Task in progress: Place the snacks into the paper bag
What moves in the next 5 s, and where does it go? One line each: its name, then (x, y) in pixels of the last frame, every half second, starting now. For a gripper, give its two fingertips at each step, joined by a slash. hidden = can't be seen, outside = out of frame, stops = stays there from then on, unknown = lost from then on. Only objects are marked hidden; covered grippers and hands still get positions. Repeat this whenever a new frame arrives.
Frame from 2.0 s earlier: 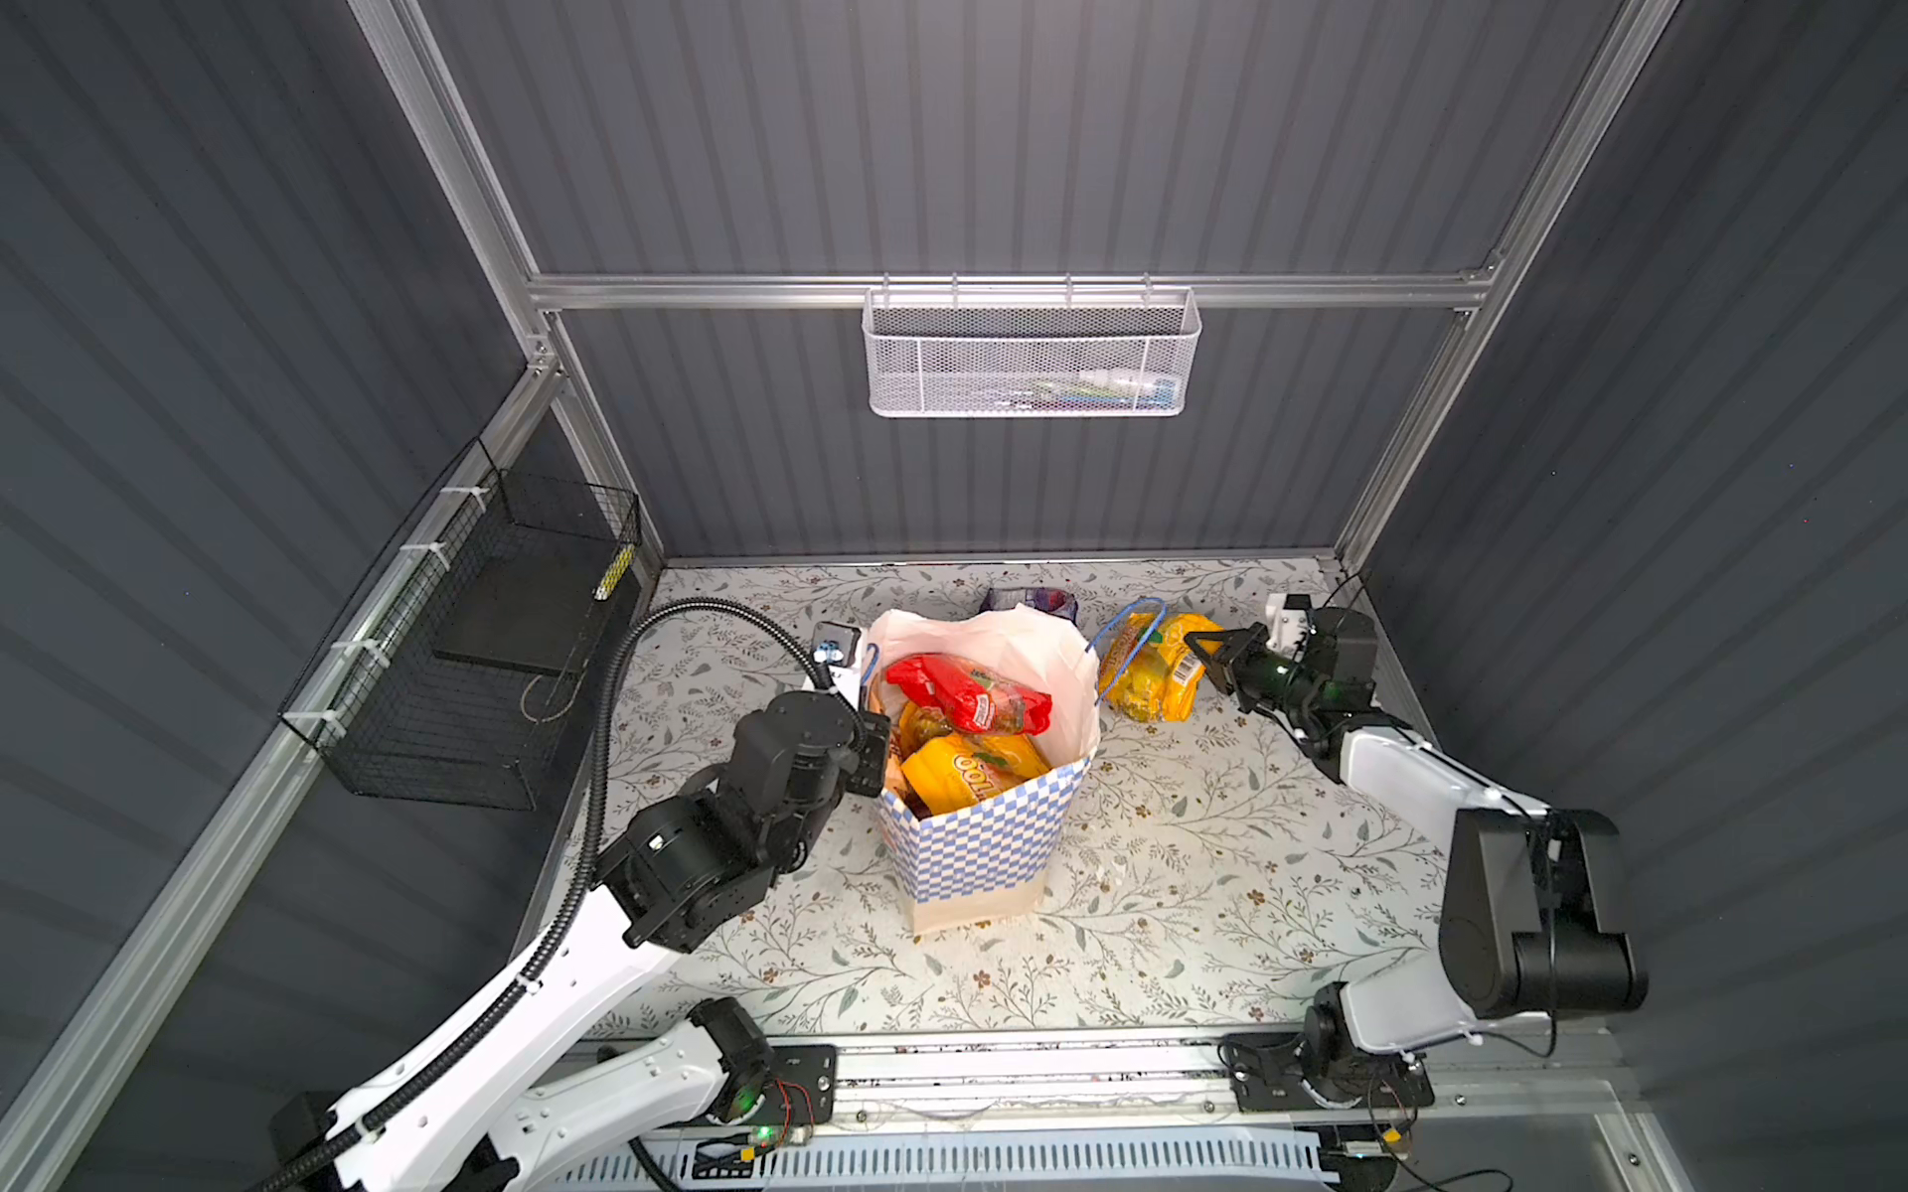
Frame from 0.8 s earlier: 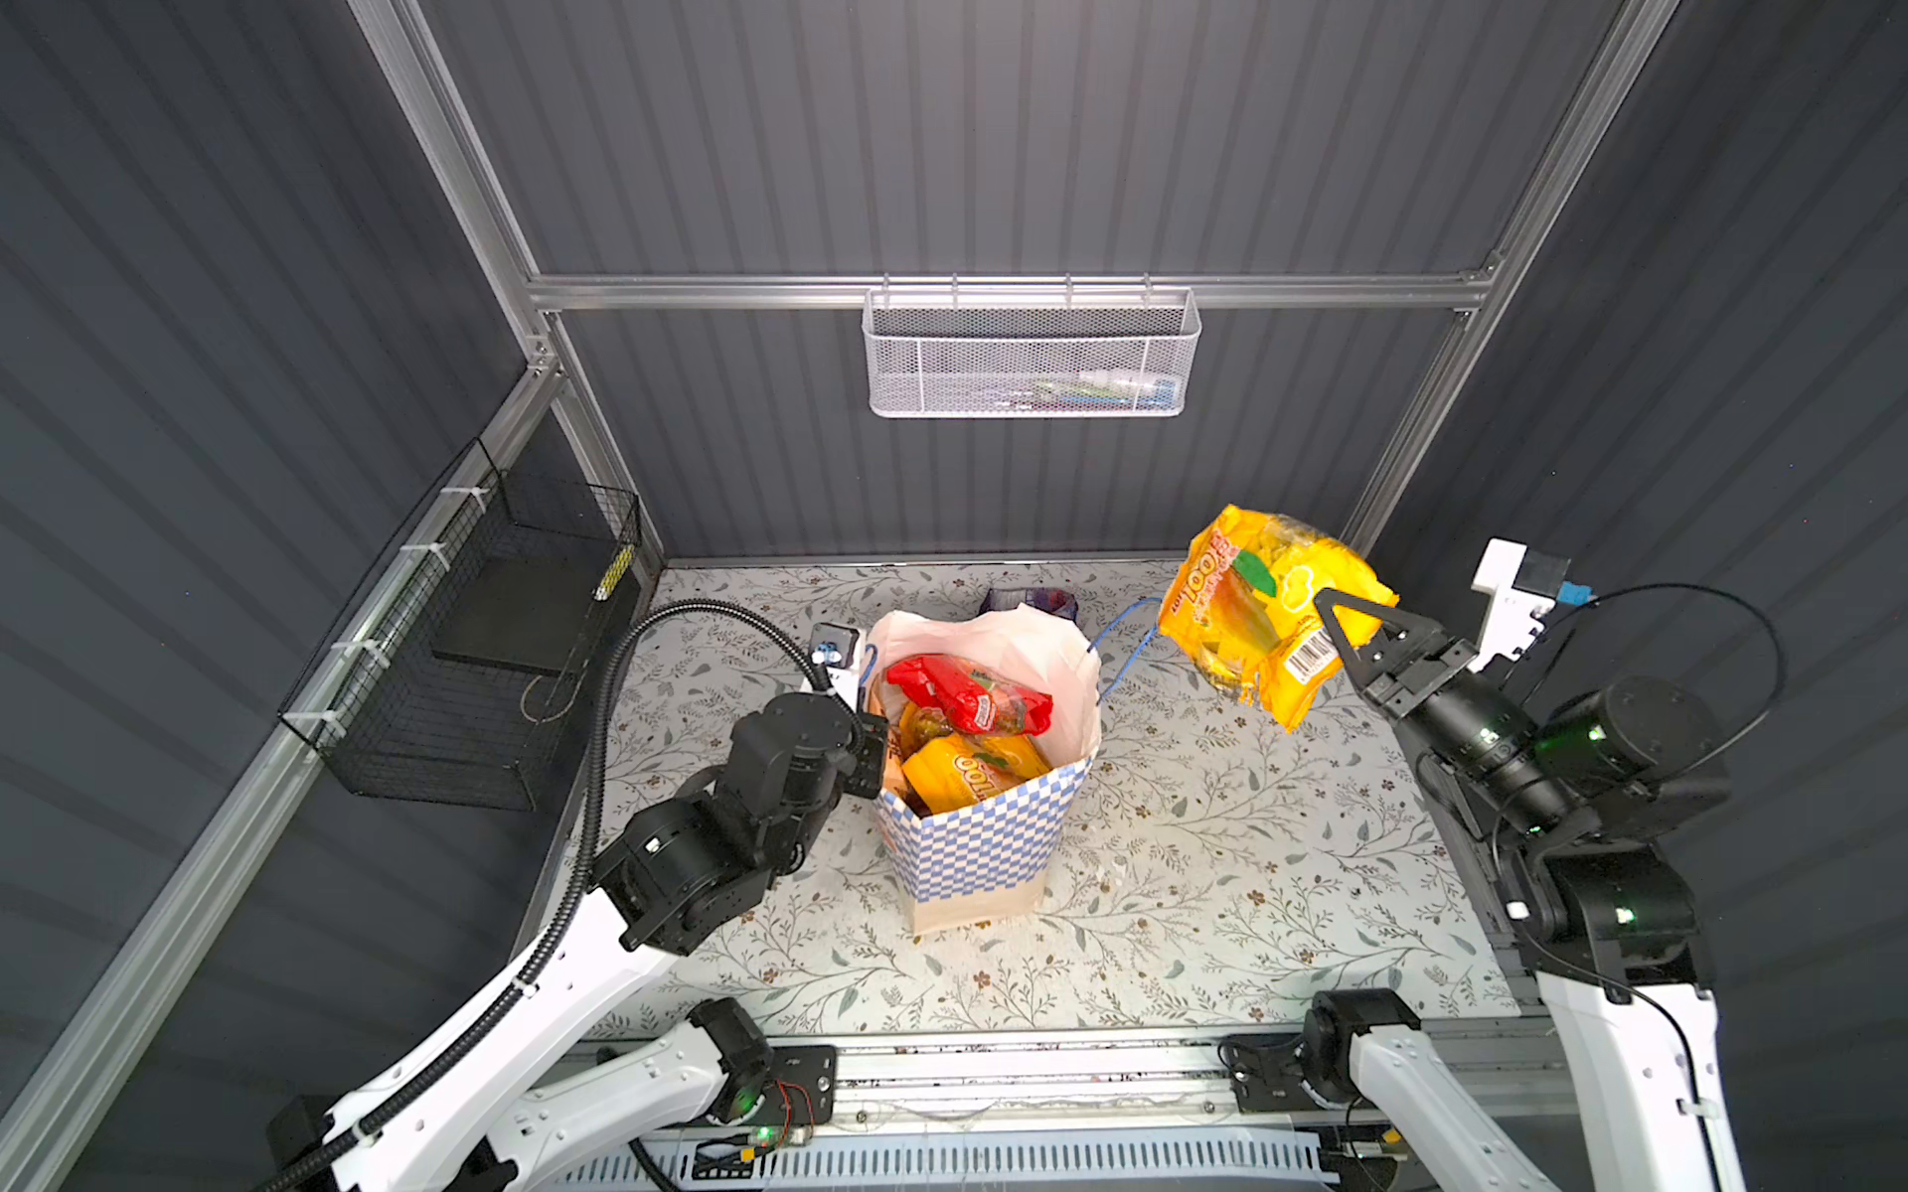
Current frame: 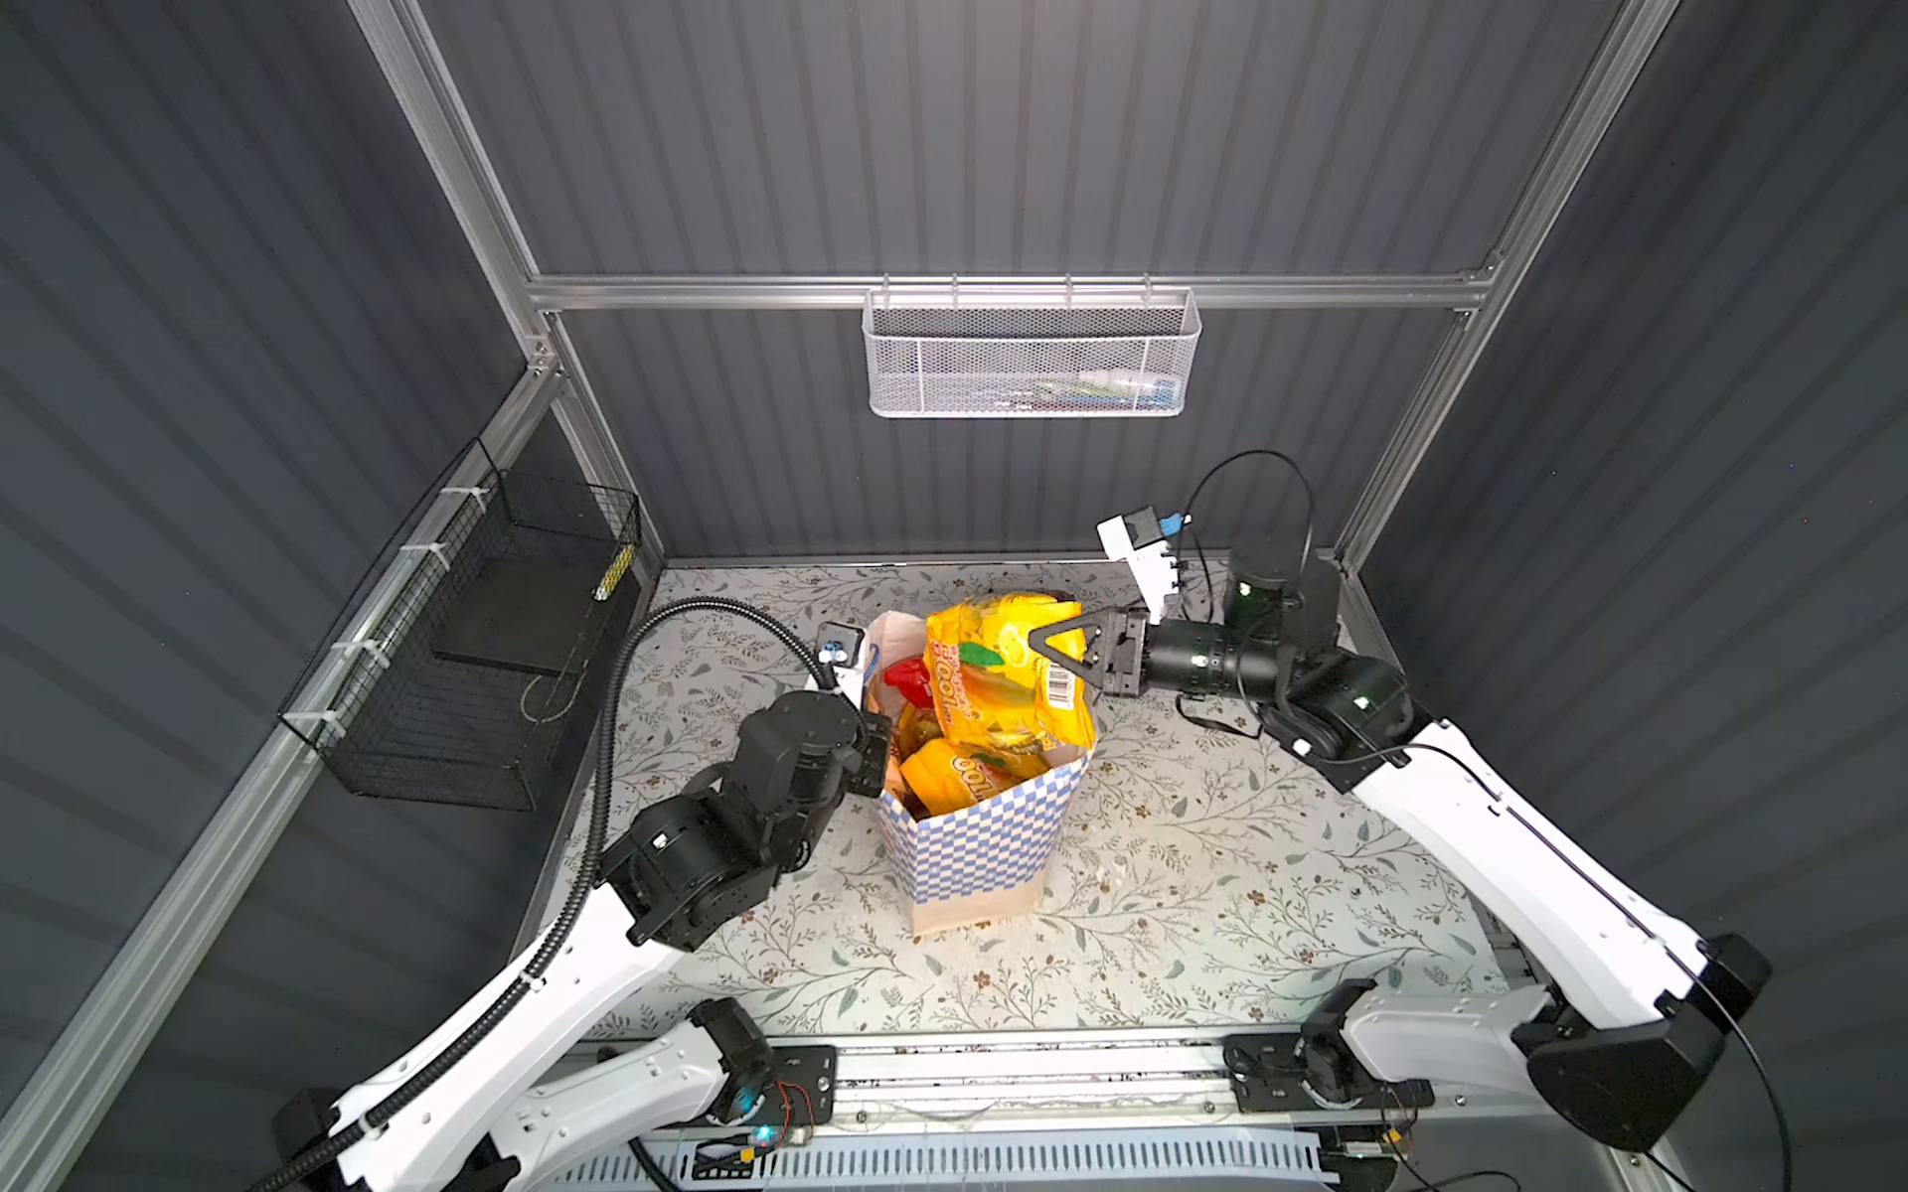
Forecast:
blue checkered paper bag: (981, 763) (981, 763) (981, 763) (981, 763) (981, 763) (981, 763) (978, 763) (975, 763) (963, 766) (936, 772) (862, 802)
yellow snack pouch: (1008, 673) (957, 718) (966, 751) (966, 754) (966, 754) (963, 754) (960, 754) (957, 754) (948, 754) (927, 760) (856, 790)
red snack pouch: (966, 694) (966, 694) (966, 694) (966, 694) (966, 694) (966, 694) (963, 696) (960, 697) (957, 697) (936, 703) (850, 727)
left gripper: (879, 745)/(891, 745) (879, 745)/(891, 745) (879, 745)/(891, 745) (879, 745)/(891, 745) (877, 745)/(888, 745) (873, 745)/(886, 745) (871, 745)/(882, 745) (868, 745)/(879, 745) (850, 748)/(862, 748) (823, 757)/(835, 757) (736, 799)/(748, 799)
right gripper: (1031, 638)/(1037, 647) (966, 682)/(972, 691) (972, 715)/(978, 724) (993, 715)/(999, 724) (1005, 697)/(1022, 715) (1011, 676)/(1052, 709) (1103, 633)/(1146, 691) (1196, 590)/(1240, 673) (1225, 584)/(1243, 644) (1148, 611)/(1187, 647) (1079, 587)/(1121, 629)

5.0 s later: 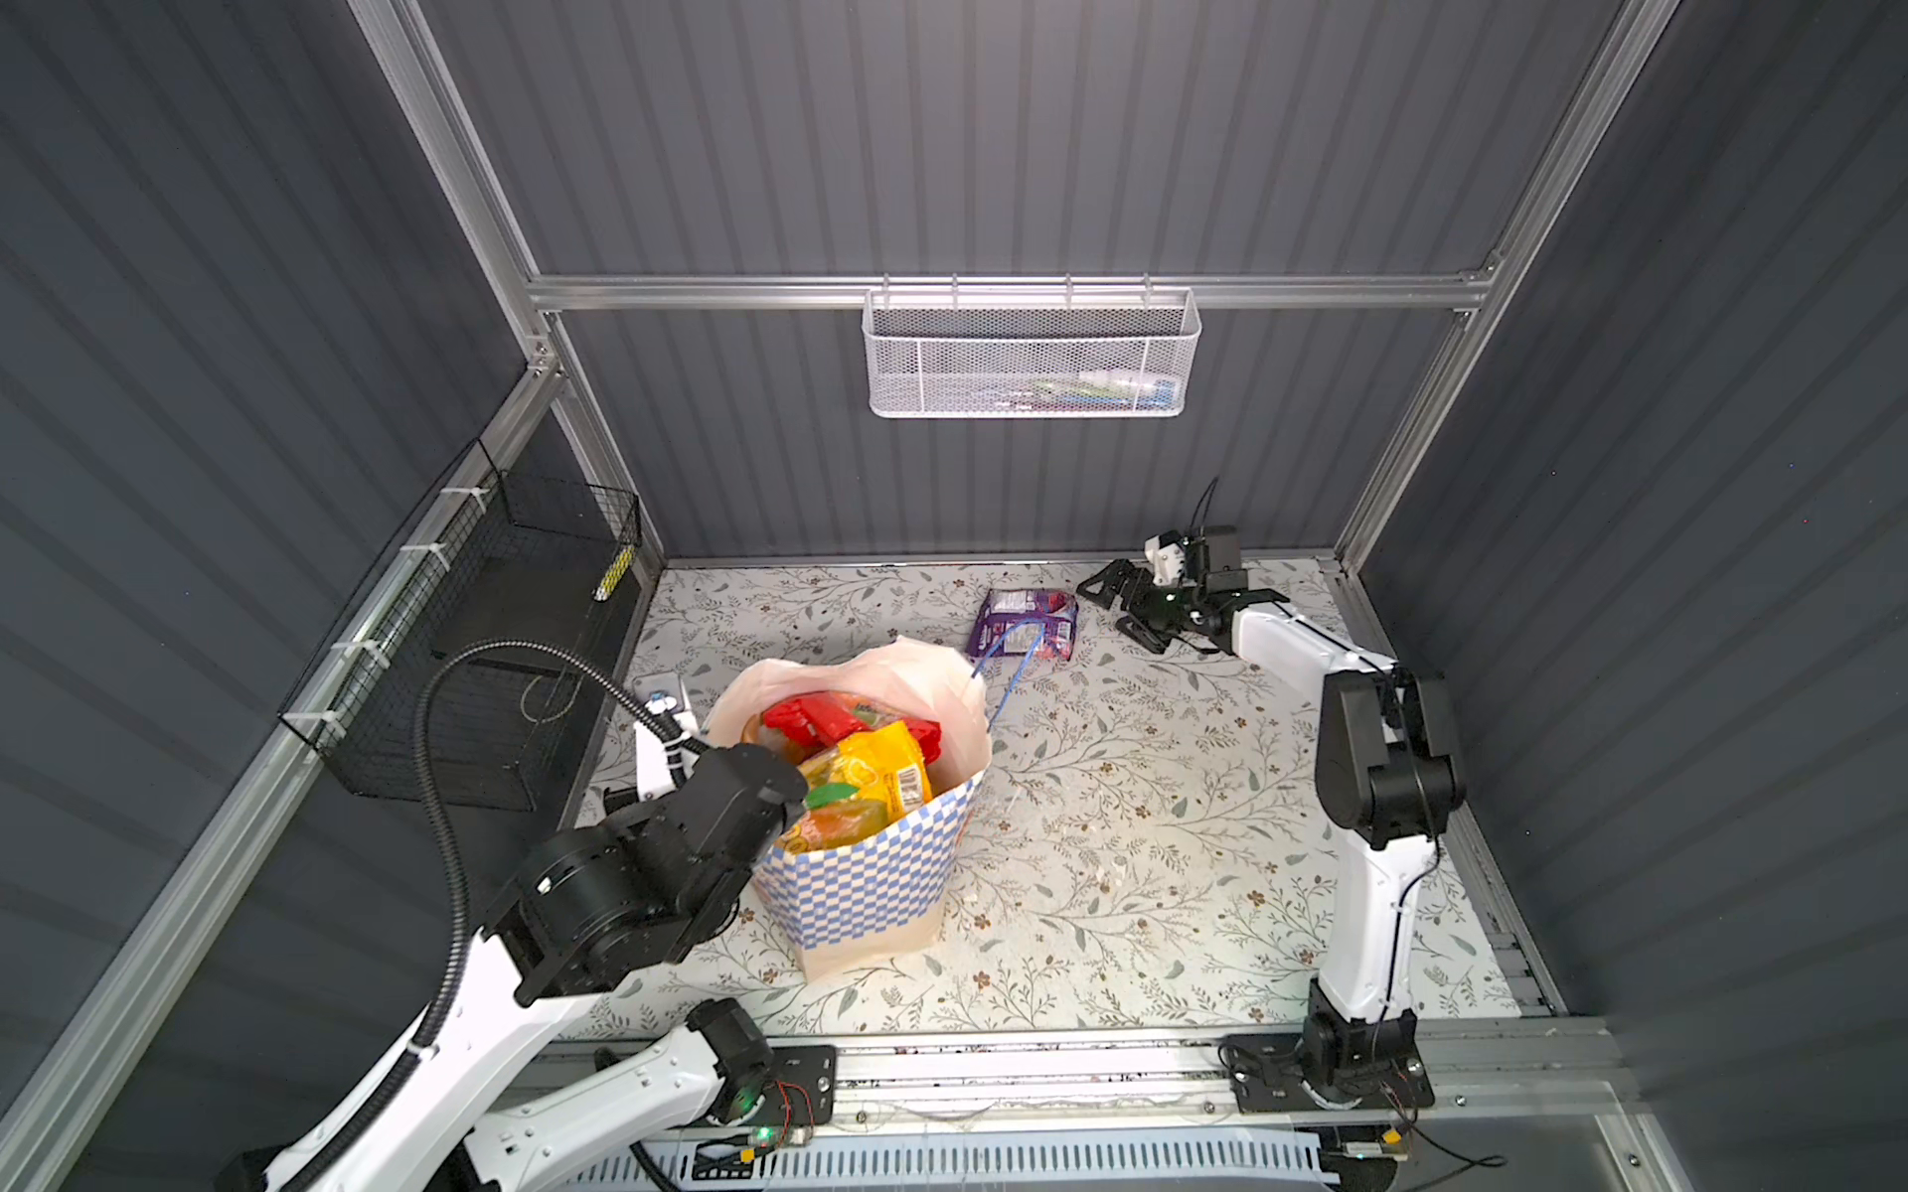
blue checkered paper bag: (862, 802) (823, 817) stops
yellow snack pouch: (856, 790) (817, 808) stops
purple snack pouch: (1026, 623) (1026, 623) (1021, 618) (1048, 629) (1113, 591) (1075, 569) (899, 640) (810, 741) (769, 784) (786, 794) (791, 791)
right gripper: (1079, 587)/(1121, 629) (1067, 599)/(1082, 650) (1050, 619)/(1062, 637) (1073, 620)/(1082, 632) (1124, 575)/(1133, 589) (1076, 549)/(1083, 561) (899, 622)/(905, 634) (813, 719)/(820, 730) (805, 772)/(814, 781) (861, 739)/(886, 761) (925, 679)/(962, 718)

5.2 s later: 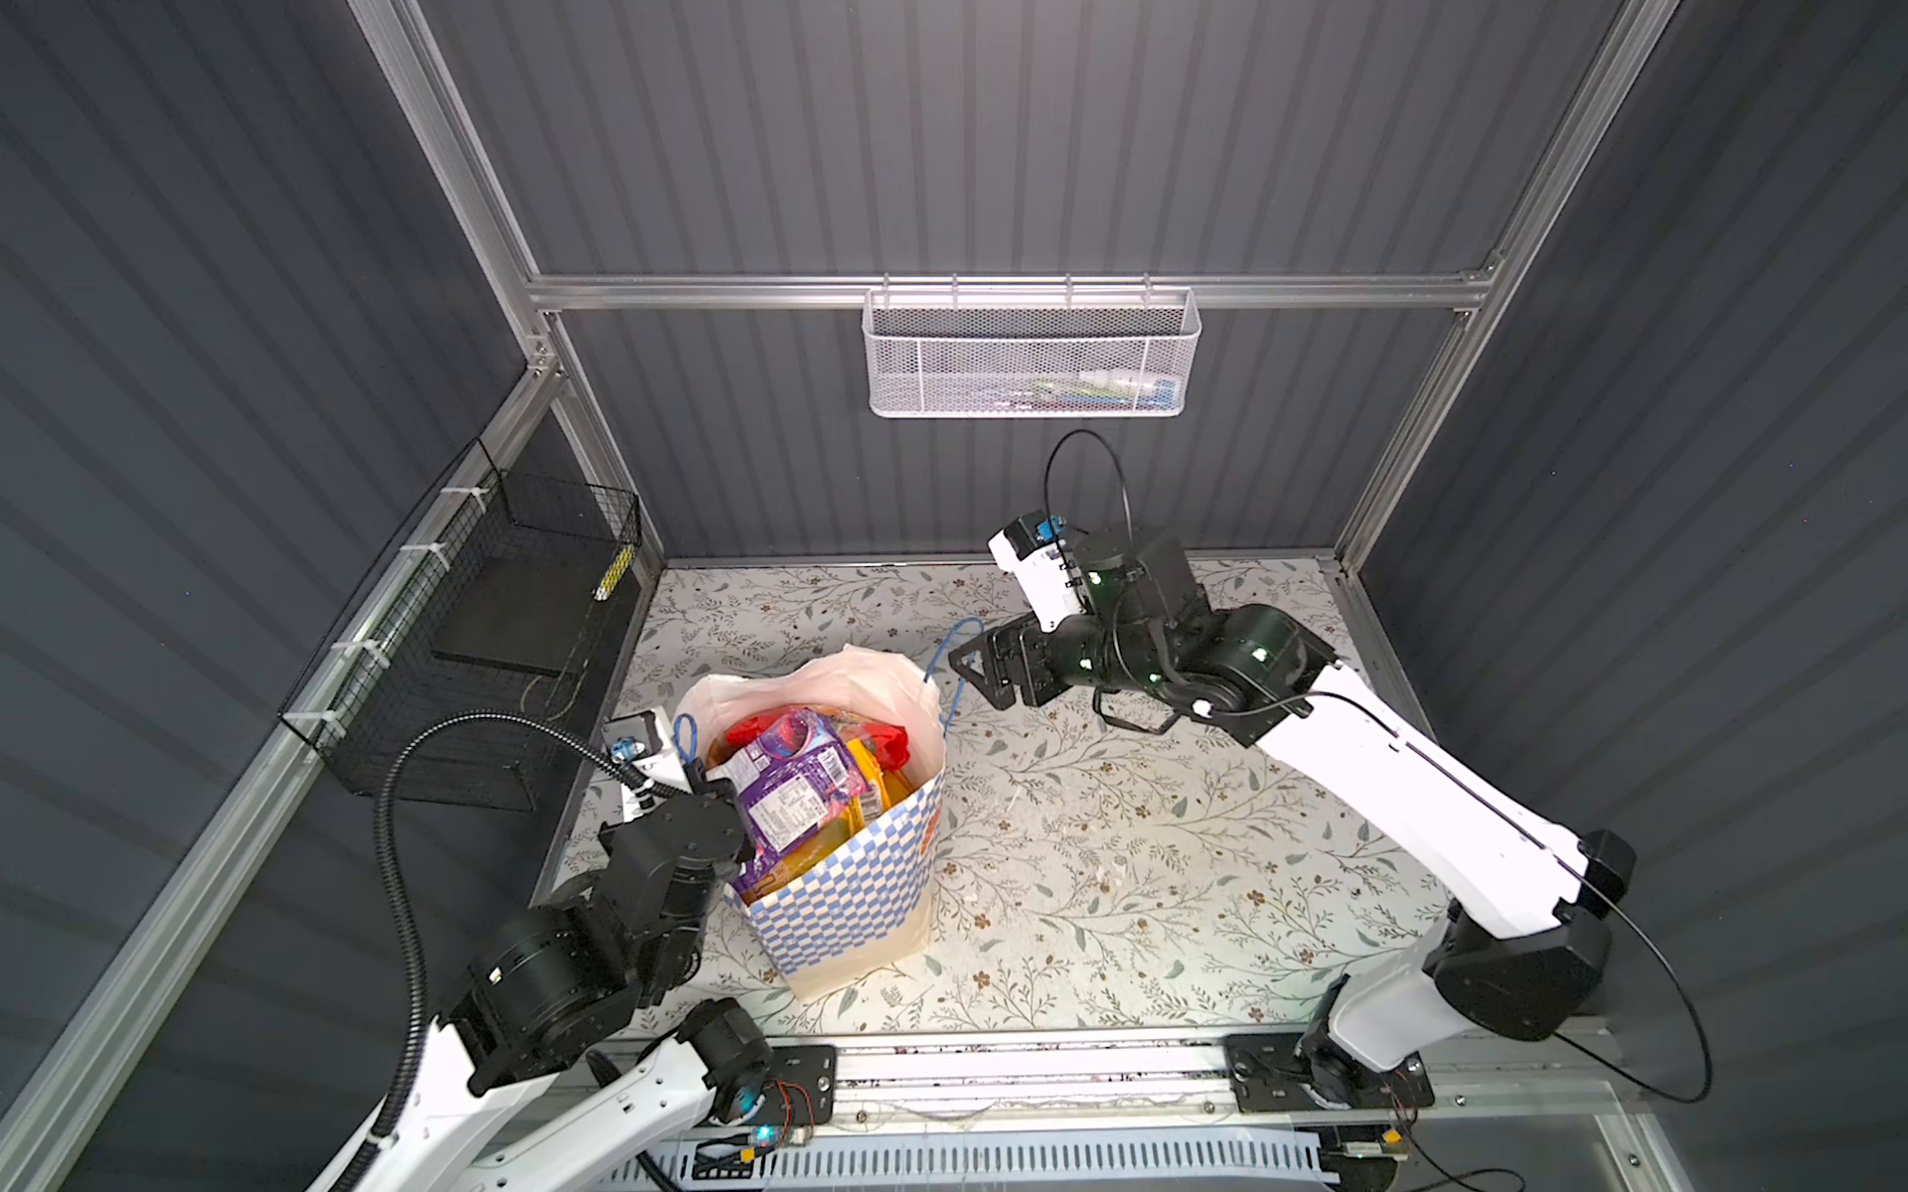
blue checkered paper bag: (820, 814) (903, 787) (1084, 699) (1057, 731) (1061, 696) stops
yellow snack pouch: (817, 817) (906, 784) (1089, 680) (1059, 728) (1058, 679) (1049, 694) stops
purple snack pouch: (793, 790) (888, 754) (1064, 662) (1037, 711) (1035, 664) (1029, 679) stops
red snack pouch: (817, 739) (894, 715) (1070, 634) (1077, 679) (1065, 640) stops
left gripper: (715, 811)/(727, 811) (835, 736)/(847, 736) (989, 641)/(1001, 641) (996, 658)/(1008, 658) (977, 626)/(989, 626) (972, 627)/(976, 654) (974, 613)/(969, 679) (943, 633)/(939, 709) (847, 691)/(871, 733) (715, 768)/(780, 750) (700, 761)/(767, 747)
right gripper: (951, 656)/(993, 700) (969, 650)/(978, 662) (1111, 576)/(1117, 587) (1140, 622)/(1147, 632) (1133, 576)/(1142, 587) (1136, 597)/(1156, 622) (1169, 583)/(1204, 637) (1243, 609)/(1279, 689) (1273, 659)/(1288, 735) (1274, 721)/(1256, 775) (1283, 721)/(1260, 772)

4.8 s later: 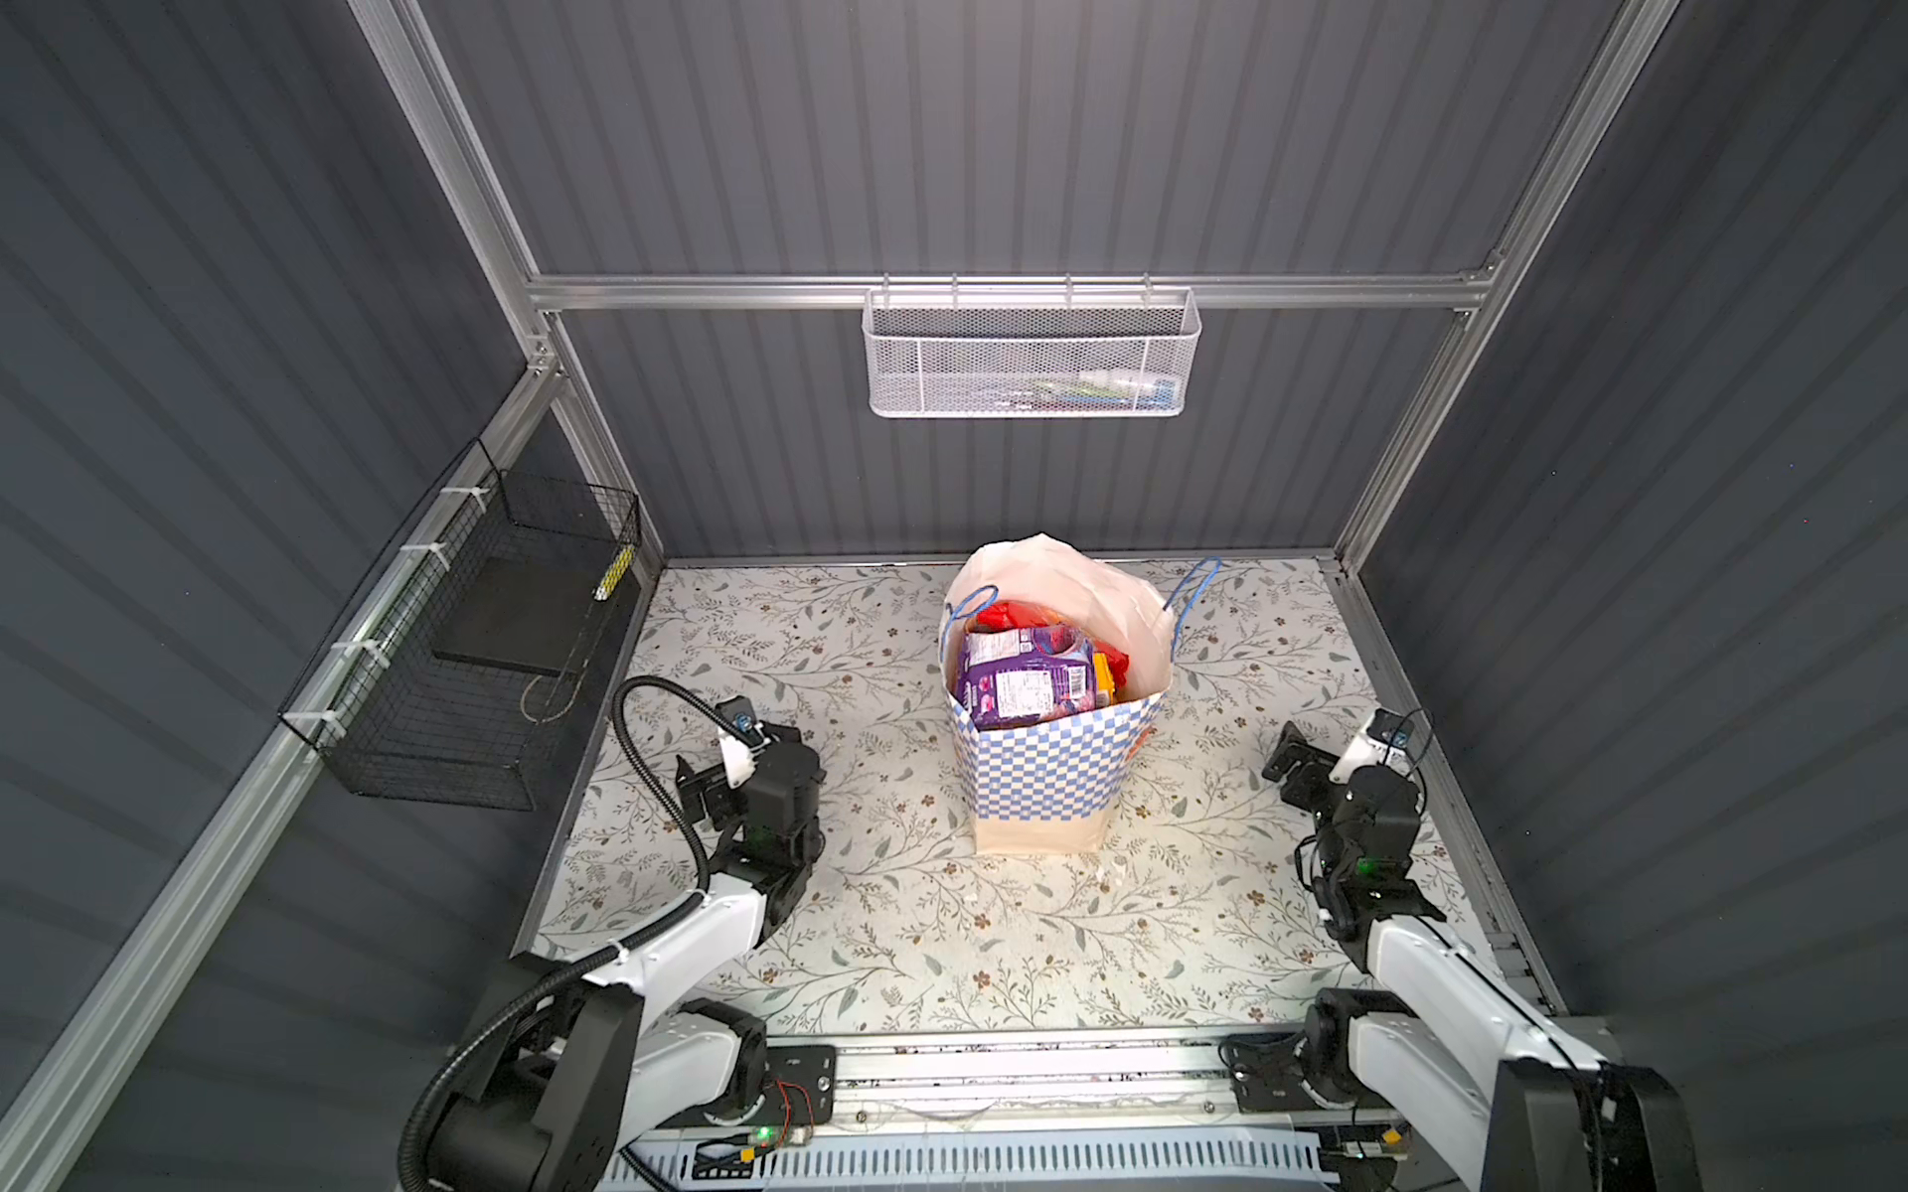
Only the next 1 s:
left gripper: (680, 760)/(745, 742) (730, 763)/(799, 754) (701, 727)/(793, 709)
right gripper: (1288, 724)/(1264, 775) (1276, 715)/(1255, 769) (1264, 688)/(1246, 739)

